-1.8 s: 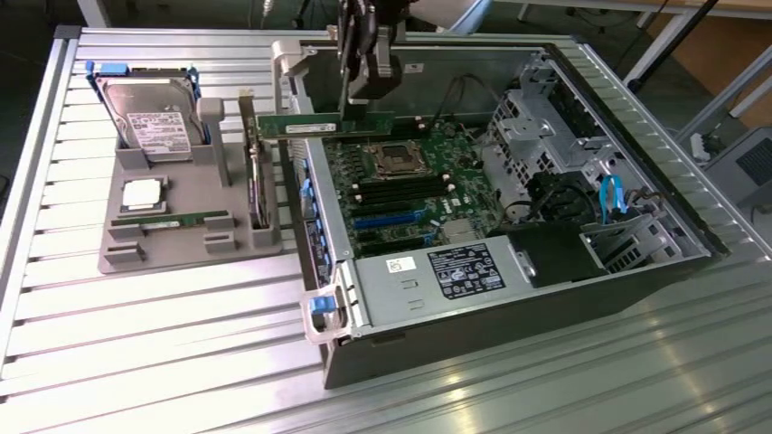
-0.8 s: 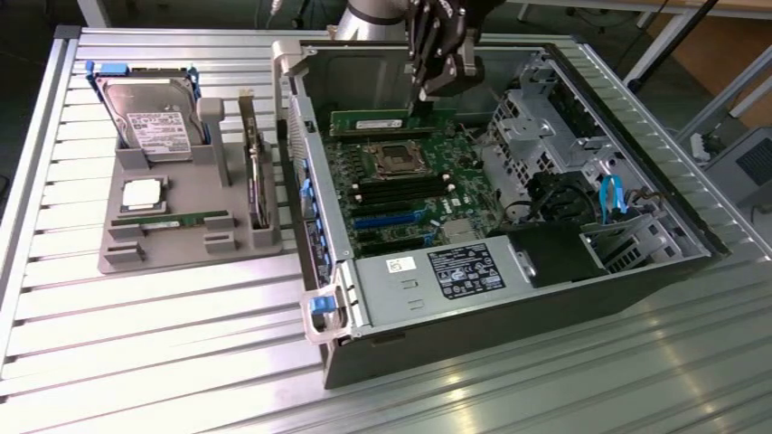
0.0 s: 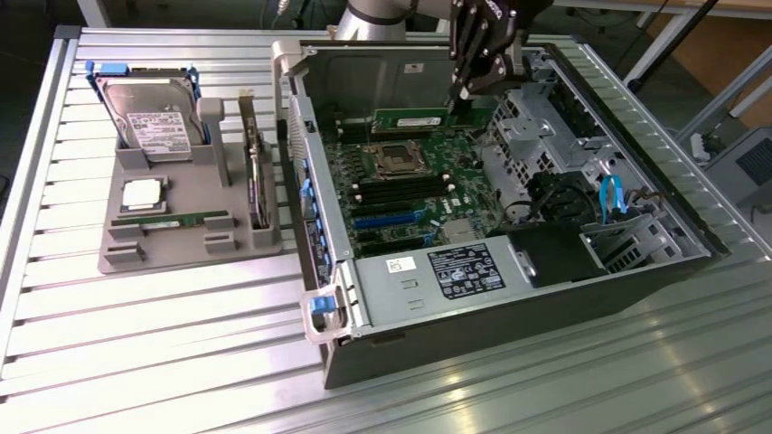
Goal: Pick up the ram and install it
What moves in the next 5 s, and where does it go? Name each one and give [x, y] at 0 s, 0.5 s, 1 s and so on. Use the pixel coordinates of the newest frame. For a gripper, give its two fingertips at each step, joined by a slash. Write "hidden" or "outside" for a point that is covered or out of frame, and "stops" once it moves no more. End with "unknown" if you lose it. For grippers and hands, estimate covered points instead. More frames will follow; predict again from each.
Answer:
green RAM stick: [433, 119] [430, 131] [429, 137] [432, 136] [426, 127] [422, 121] [420, 118] [420, 118] [419, 121] [417, 125] [413, 136]
gripper: [455, 109]/[455, 109] [451, 119]/[451, 119] [447, 130]/[447, 130] [450, 127]/[450, 127] [444, 115]/[444, 115] [441, 110]/[441, 110] [441, 109]/[441, 109] [441, 109]/[441, 109] [441, 109]/[441, 110] [438, 117]/[438, 118] [434, 129]/[434, 129]

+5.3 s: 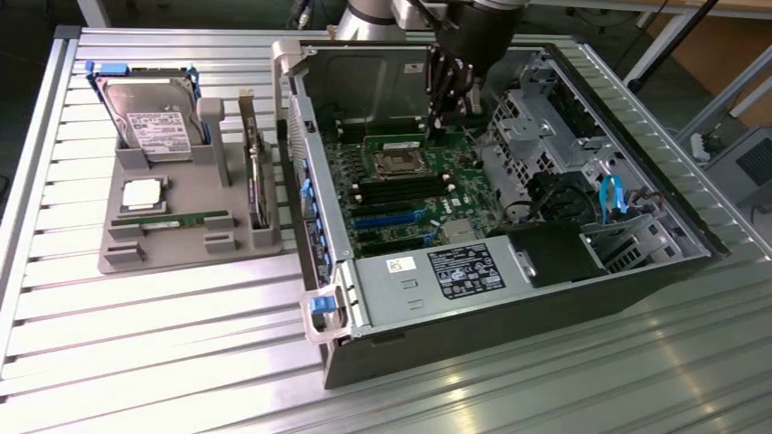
green RAM stick: [410, 142] [408, 153] [405, 162] [403, 168] [403, 172] [405, 175] stops
gripper: [432, 135]/[432, 136] [428, 146]/[428, 146] [425, 157]/[425, 157] [422, 164]/[422, 164] [428, 164]/[428, 164] [425, 171]/[426, 171] stops

